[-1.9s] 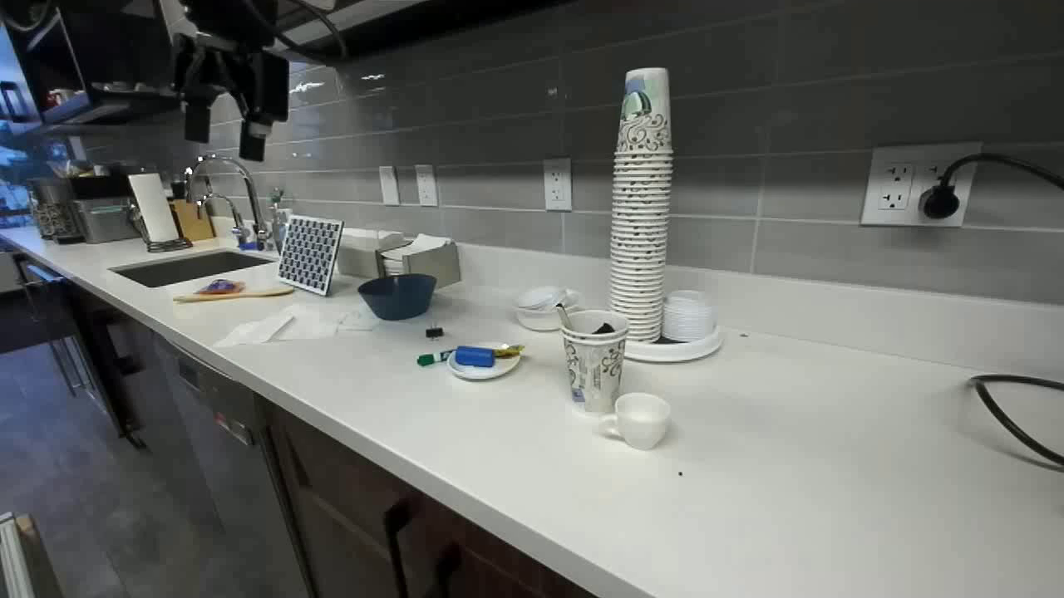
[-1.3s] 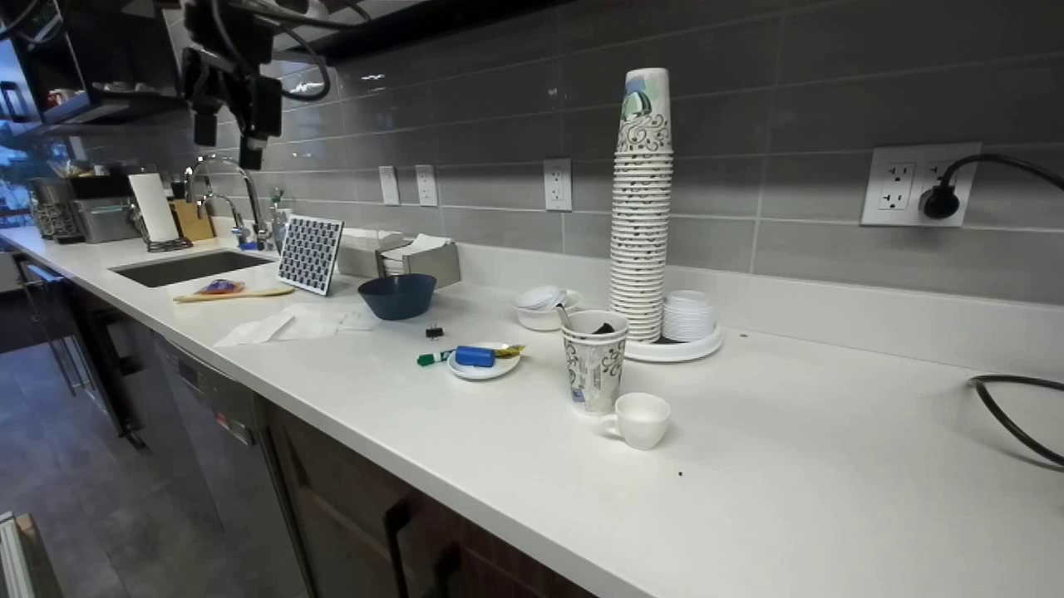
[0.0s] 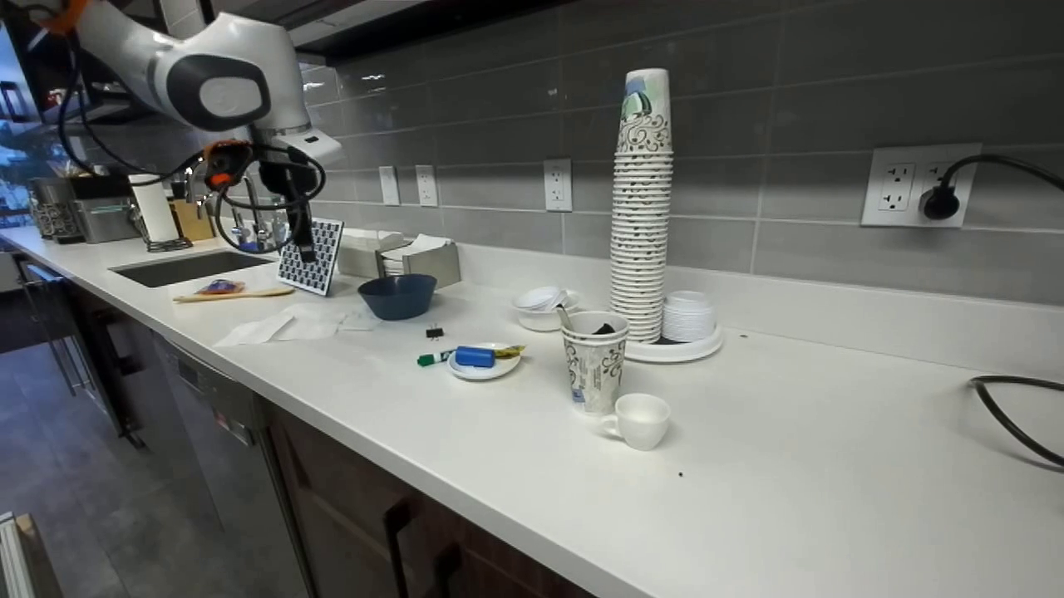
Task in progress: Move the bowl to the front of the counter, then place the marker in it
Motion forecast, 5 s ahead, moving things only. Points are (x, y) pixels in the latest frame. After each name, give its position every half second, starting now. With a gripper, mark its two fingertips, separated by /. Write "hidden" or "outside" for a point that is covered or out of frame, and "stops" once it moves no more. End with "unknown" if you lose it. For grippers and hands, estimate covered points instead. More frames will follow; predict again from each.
dark blue bowl: (397, 296) (397, 296) (396, 296) (397, 294) (402, 283) (432, 276) (448, 277) (407, 283) (340, 293) (333, 311) (338, 327)
gripper: (310, 260)/(307, 237) (353, 306)/(361, 282) (351, 311)/(362, 291) (370, 313)/(376, 304) (385, 295)/(385, 294) (411, 280)/(412, 279) (430, 296)/(432, 294) (381, 278)/(383, 276) (305, 310)/(306, 308) (313, 338)/(314, 336) (310, 355)/(311, 353)

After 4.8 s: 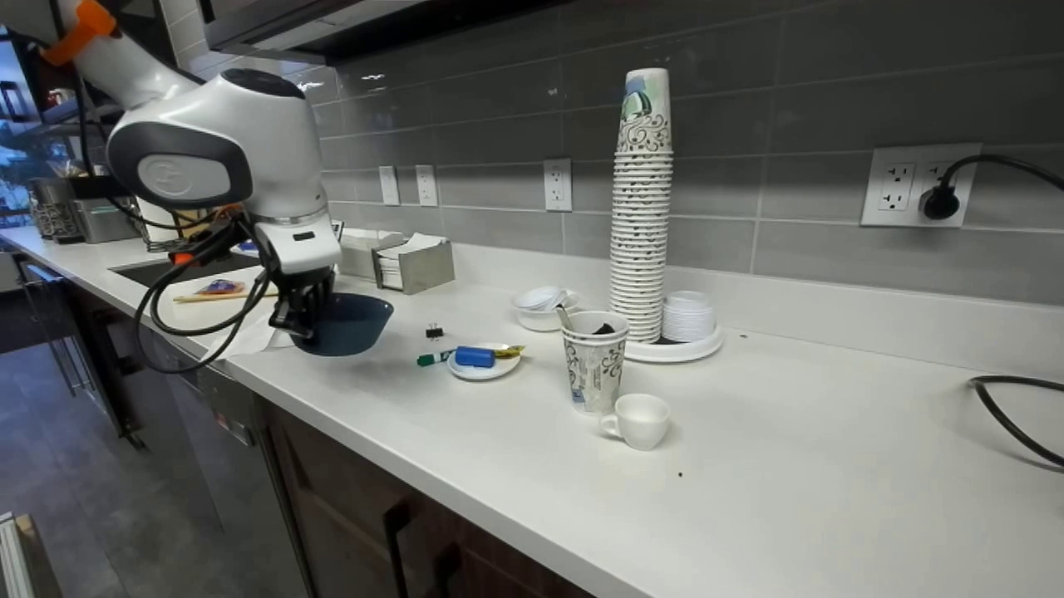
dark blue bowl: (341, 324) (333, 333) (325, 342) stops
gripper: (312, 345)/(314, 343) (310, 356)/(311, 354) (300, 357)/(300, 356) (308, 369)/(309, 366) (317, 370)/(328, 349) (338, 335)/(350, 296) (365, 298)/(385, 262) (404, 297)/(420, 274) (391, 309)/(407, 292) (397, 330)/(406, 313) (439, 343)/(443, 321)

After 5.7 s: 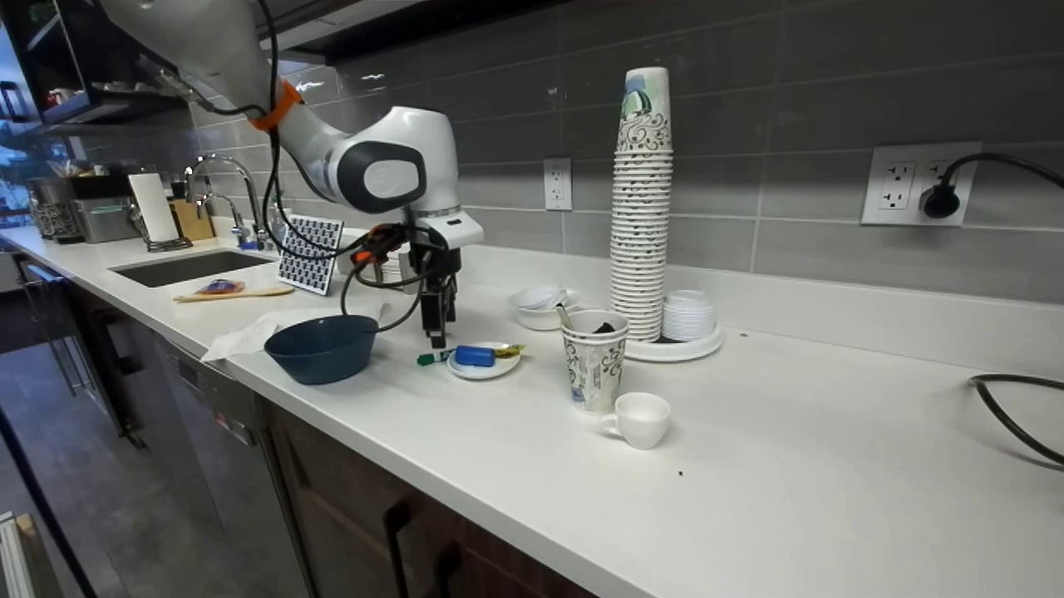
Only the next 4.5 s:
green marker: (450, 354) (450, 354) (450, 355) (450, 354) (448, 348) (443, 323) (416, 295) (336, 282) (300, 319) hidden
gripper: (439, 348)/(450, 324) (420, 358)/(432, 333) (427, 363)/(437, 338) (439, 367)/(445, 352) (442, 358)/(443, 352) (433, 336)/(434, 331) (421, 298)/(422, 292) (328, 291)/(329, 284) (255, 282)/(256, 271) (286, 294)/(295, 267)

